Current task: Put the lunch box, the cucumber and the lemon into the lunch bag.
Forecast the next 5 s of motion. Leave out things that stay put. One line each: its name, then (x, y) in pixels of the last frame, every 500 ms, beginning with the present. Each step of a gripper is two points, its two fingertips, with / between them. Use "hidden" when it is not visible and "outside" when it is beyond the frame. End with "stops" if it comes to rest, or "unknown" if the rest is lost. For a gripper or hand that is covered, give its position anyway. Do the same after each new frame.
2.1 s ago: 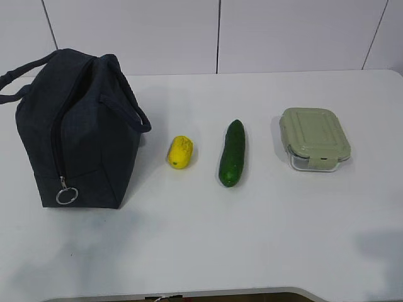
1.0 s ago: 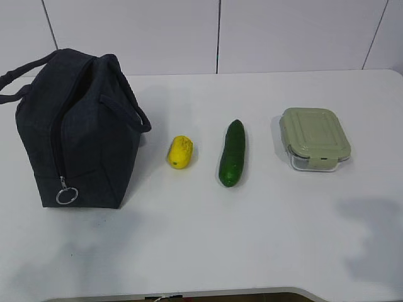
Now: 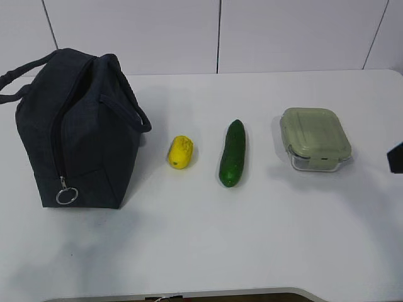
robot's right gripper: (393, 163)/outside (342, 146)/(359, 153) (351, 119)/(363, 130) (364, 97)/(377, 104) (353, 108)/(377, 125) (340, 103)/(361, 119) (348, 111)/(370, 122) (343, 114)/(365, 126) (337, 127)/(358, 140) (326, 126)/(344, 140) (321, 126)/(337, 139)

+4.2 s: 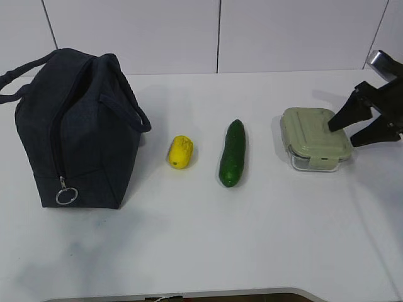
glass lunch box with green lid: (315, 139) (314, 139) (312, 138) (310, 138) (307, 137) (305, 137) (304, 136) (303, 136) (303, 136) stops
robot's right gripper: (333, 129)/(353, 143) (325, 126)/(343, 139) (317, 127)/(333, 141) (314, 126)/(328, 139) (314, 125)/(325, 136) (314, 125)/(325, 135) (314, 124)/(324, 134) (314, 124)/(323, 133) (314, 124)/(323, 133) (314, 123)/(323, 134) (314, 120)/(323, 132)

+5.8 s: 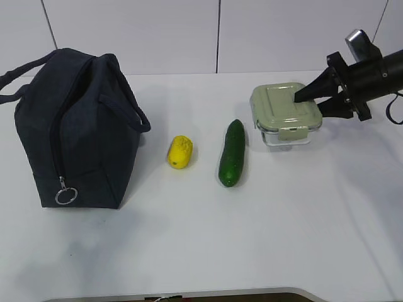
dark blue lunch bag: (79, 130) (79, 130) (79, 130) (79, 130) (79, 130) (79, 130) (79, 130) (73, 127) (65, 118) (66, 104) (68, 108)
glass lunch box with green lid: (286, 114) (267, 83) (225, 79) (201, 71) (195, 65) (165, 62) (136, 62) (123, 65) (122, 62) (123, 67) (99, 97)
robot's left gripper: outside outside outside outside outside (24, 69)/(40, 62) (41, 86)/(57, 80) (52, 96)/(53, 96) (51, 67)/(51, 67) (63, 45)/(63, 45) (65, 45)/(65, 45)
robot's right gripper: (297, 101)/(307, 113) (280, 68)/(288, 83) (240, 63)/(248, 79) (216, 55)/(224, 73) (212, 50)/(220, 69) (178, 45)/(187, 65) (158, 45)/(167, 66) (140, 50)/(151, 72) (143, 42)/(154, 63) (150, 51)/(163, 68) (115, 81)/(128, 97)

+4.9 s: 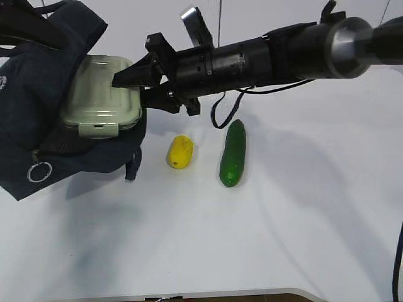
dark blue lunch bag: (67, 107) (73, 112) (76, 125) (77, 129) stops
glass lunch box with green lid: (101, 96) (92, 103) (96, 114) (99, 122) (96, 126) (90, 134) stops
robot's left gripper: (64, 44)/(64, 43) (84, 61)/(84, 61) (97, 82)/(97, 82) (99, 88)/(99, 88) (99, 88)/(99, 88) (100, 89)/(100, 89) (93, 91)/(94, 91) (89, 92)/(89, 92) stops
robot's right gripper: (120, 81)/(133, 96) (106, 89)/(119, 103) (111, 101)/(123, 115) (115, 110)/(126, 124) (112, 109)/(125, 126) (105, 104)/(119, 124) (106, 111)/(121, 128) (118, 111)/(139, 120) (172, 101)/(197, 102) (214, 110)/(243, 109) (228, 104)/(257, 102)

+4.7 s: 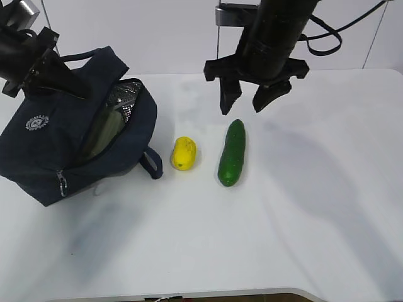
green cucumber: (232, 153) (232, 153) (232, 153) (232, 153) (234, 154) (236, 153) (221, 130) (175, 104) (147, 100) (136, 103) hidden
robot's left gripper: (90, 95)/(90, 95) (90, 95)/(90, 95) (90, 96)/(90, 96) (90, 97)/(90, 97) (90, 97)/(90, 97) (90, 97)/(90, 97) (90, 97)/(90, 97) (91, 95)/(91, 95) (98, 82)/(98, 82) (100, 80)/(100, 80) (102, 77)/(102, 77)
robot's right gripper: (224, 111)/(253, 108) (227, 112)/(255, 111) (224, 131)/(251, 130) (221, 140)/(247, 140) (222, 148)/(246, 148) (227, 149)/(243, 149) (214, 122)/(231, 122) (158, 94)/(175, 99) (130, 95)/(147, 103) (119, 87)/(134, 95) (113, 91)/(126, 101)

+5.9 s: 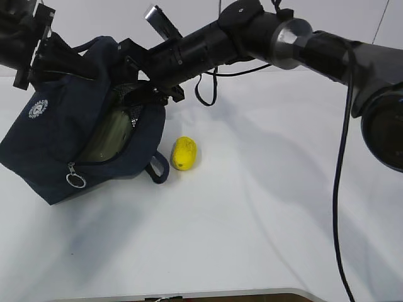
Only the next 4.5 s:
robot's left gripper: (99, 76)/(99, 76) (84, 81)/(84, 81) (79, 91)/(79, 91) (78, 91)/(78, 91) (78, 92)/(78, 92) (75, 96)/(76, 96) stops
robot's right gripper: (106, 84)/(128, 99) (134, 82)/(157, 90) (151, 69)/(176, 75) (169, 90)/(197, 91) (176, 126)/(205, 127) (173, 132)/(201, 133) (172, 124)/(198, 125) (173, 137)/(198, 137) (174, 144)/(199, 144) (175, 150)/(200, 150)

